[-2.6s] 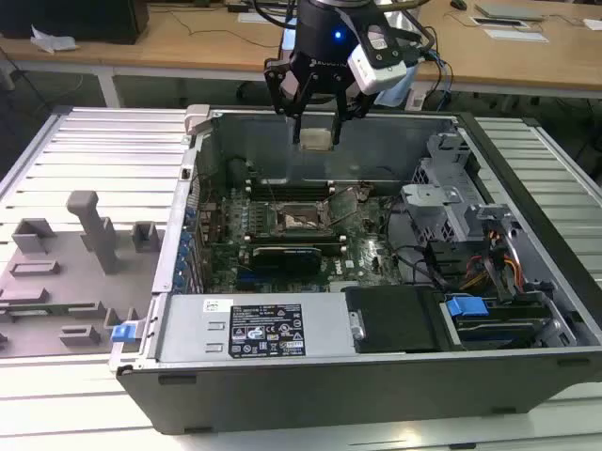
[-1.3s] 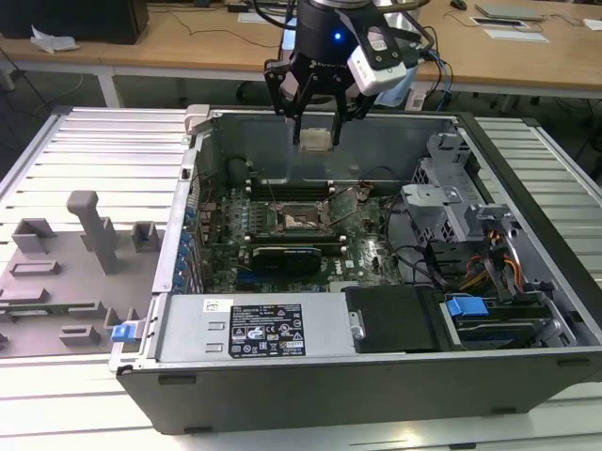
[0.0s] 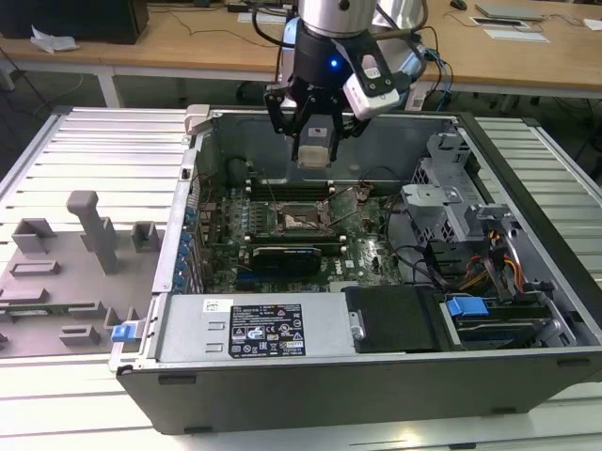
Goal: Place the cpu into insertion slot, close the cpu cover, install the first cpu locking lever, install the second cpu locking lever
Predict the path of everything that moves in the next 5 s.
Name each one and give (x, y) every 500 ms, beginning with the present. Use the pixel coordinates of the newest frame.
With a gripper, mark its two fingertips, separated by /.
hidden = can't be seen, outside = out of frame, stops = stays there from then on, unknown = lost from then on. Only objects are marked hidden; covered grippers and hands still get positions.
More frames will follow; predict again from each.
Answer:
square silver cpu: (313, 157) (312, 162) (311, 167) (312, 168) (312, 169) (312, 170) stops
gripper: (329, 159)/(297, 158) (327, 166)/(296, 165) (327, 171)/(297, 168) (329, 173)/(298, 168) (329, 175)/(299, 168) (330, 176)/(301, 168) (330, 178)/(302, 167) (331, 179)/(304, 167) (331, 181)/(306, 168) stops

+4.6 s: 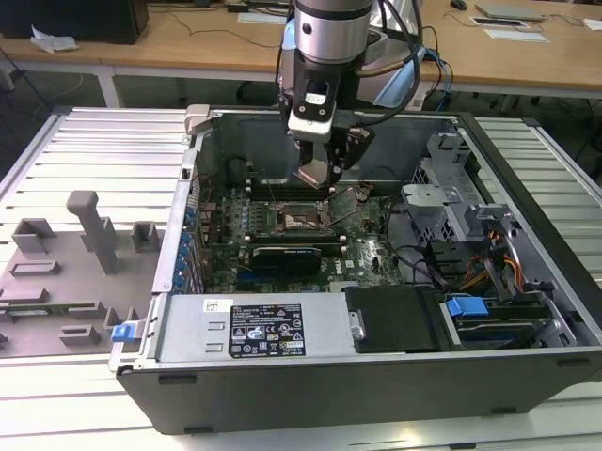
square silver cpu: (314, 174) (315, 174) (315, 175) (315, 176) (315, 176) (316, 177) (316, 179) (316, 181) (316, 184) stops
gripper: (331, 183)/(308, 168) (331, 185)/(310, 168) (330, 186)/(311, 169) (330, 188)/(313, 169) (329, 189)/(315, 170) (328, 191)/(317, 171) (327, 192)/(319, 172) (326, 195)/(321, 175) (325, 197)/(321, 176) (325, 200)/(320, 180) (324, 202)/(320, 182)

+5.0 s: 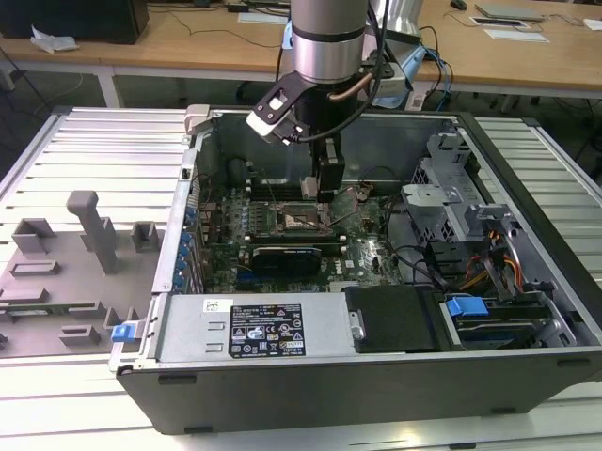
square silver cpu: (316, 188) (315, 192) (314, 195) (311, 198) (309, 202) (306, 206) (304, 208) (303, 210) (301, 212) stops
gripper: (324, 202)/(320, 182) (323, 207)/(319, 186) (322, 208)/(318, 188) (319, 211)/(315, 192) (316, 215)/(312, 196) (313, 217)/(309, 198) (310, 219)/(306, 200) (307, 221)/(304, 202) (306, 223)/(303, 204) stops

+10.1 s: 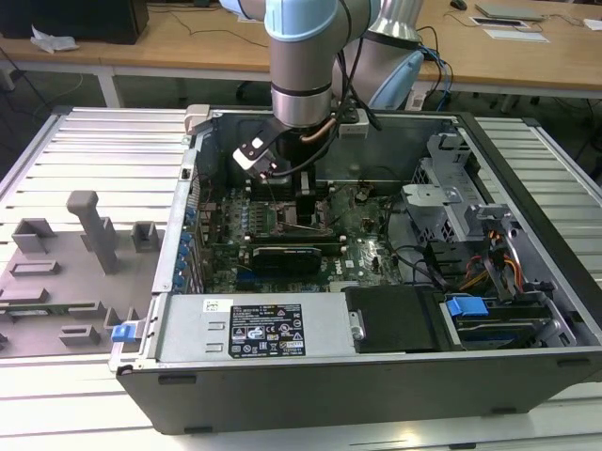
gripper: (305, 223)/(303, 205) (304, 216)/(304, 214) (304, 215)/(304, 214) (305, 206)/(305, 205) (307, 195)/(307, 195) stops

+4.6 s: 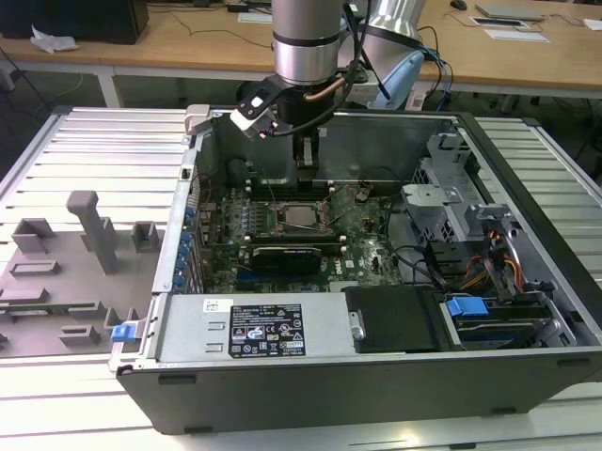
gripper: (305, 191)/(305, 191) (311, 191)/(311, 191) (314, 191)/(314, 191) (318, 191)/(318, 191) (322, 191)/(322, 191) (325, 191)/(325, 191) (329, 191)/(329, 191) (336, 191)/(336, 191) (349, 191)/(349, 191) (358, 191)/(358, 191) (363, 191)/(363, 191)

